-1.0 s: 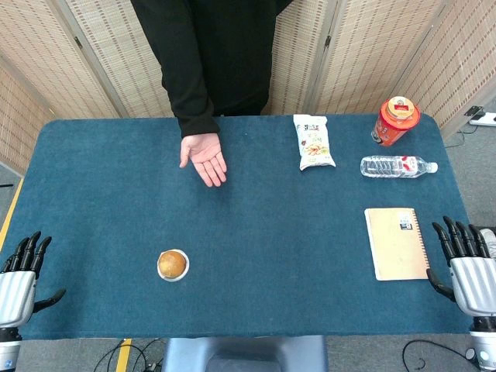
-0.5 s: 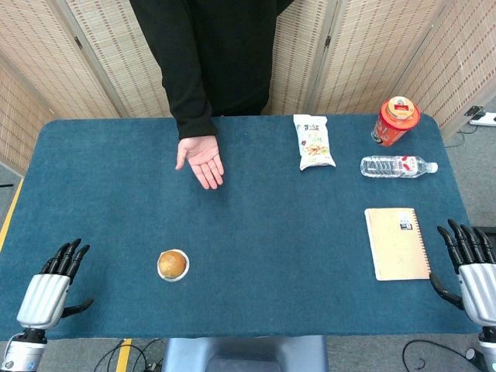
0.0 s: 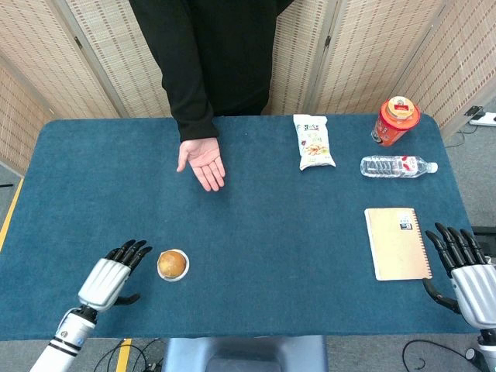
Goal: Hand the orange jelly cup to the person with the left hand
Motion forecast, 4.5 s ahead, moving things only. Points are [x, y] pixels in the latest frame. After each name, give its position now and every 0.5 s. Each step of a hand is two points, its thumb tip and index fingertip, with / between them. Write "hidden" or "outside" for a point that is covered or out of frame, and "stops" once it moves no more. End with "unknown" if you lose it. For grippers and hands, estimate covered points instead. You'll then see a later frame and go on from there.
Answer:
orange jelly cup: [173, 265] [173, 265] [172, 266] [171, 265] [171, 254] [178, 226] [190, 193] [198, 188] [200, 184] [198, 181]
left robot hand: [139, 295]/[151, 247] [155, 285]/[168, 243] [165, 282]/[177, 246] [171, 280]/[178, 251] [172, 268]/[176, 240] [180, 241]/[183, 210] [191, 208]/[195, 176] [195, 206]/[203, 165] [176, 216]/[186, 161] [134, 247]/[141, 190]
right robot hand: [425, 279]/[427, 232] [425, 278]/[429, 230] [427, 278]/[430, 230] [430, 281]/[434, 232] [428, 280]/[432, 232] [430, 277]/[434, 229] [434, 272]/[440, 223] [433, 270]/[440, 221] [432, 275]/[438, 226] [427, 277]/[430, 229]
person's hand: [178, 171]/[208, 191] [179, 172]/[209, 192] [178, 173]/[208, 192] [176, 174]/[206, 193] [172, 178]/[201, 198] [166, 187]/[195, 208] [164, 192]/[190, 214] [165, 191]/[189, 213] [170, 187]/[194, 208] [163, 187]/[194, 205]

